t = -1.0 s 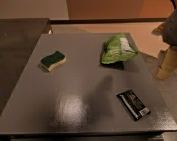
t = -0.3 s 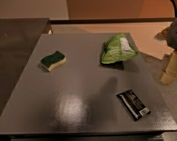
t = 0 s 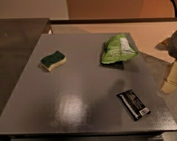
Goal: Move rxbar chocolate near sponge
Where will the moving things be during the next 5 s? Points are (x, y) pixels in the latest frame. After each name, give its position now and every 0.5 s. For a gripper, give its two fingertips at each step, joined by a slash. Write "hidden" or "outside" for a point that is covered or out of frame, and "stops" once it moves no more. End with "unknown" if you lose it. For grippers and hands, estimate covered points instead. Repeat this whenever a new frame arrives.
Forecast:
black rxbar chocolate bar: (134, 104) (134, 104) (134, 104) (134, 104) (133, 105) (133, 106) (133, 104) (133, 103) (126, 94) (115, 81) (103, 69)
robot gripper with tan fingers: (161, 94)/(156, 48) (153, 108)/(150, 60) (141, 120)/(144, 70) (135, 124)/(139, 76) (131, 122)/(135, 82) (128, 117)/(132, 89) (126, 110)/(130, 93) (127, 108)/(129, 92) (121, 99)/(123, 85) (109, 85)/(111, 72) (97, 73)/(99, 61)

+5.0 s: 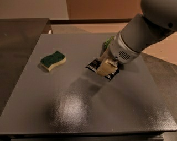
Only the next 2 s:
black rxbar chocolate bar: (103, 69) (91, 65) (82, 64) (74, 65) (68, 69)
robot gripper with tan fingers: (97, 73)/(99, 61) (86, 68)/(88, 57) (77, 67)/(79, 57) (69, 69)/(72, 59) (62, 71)/(66, 61)

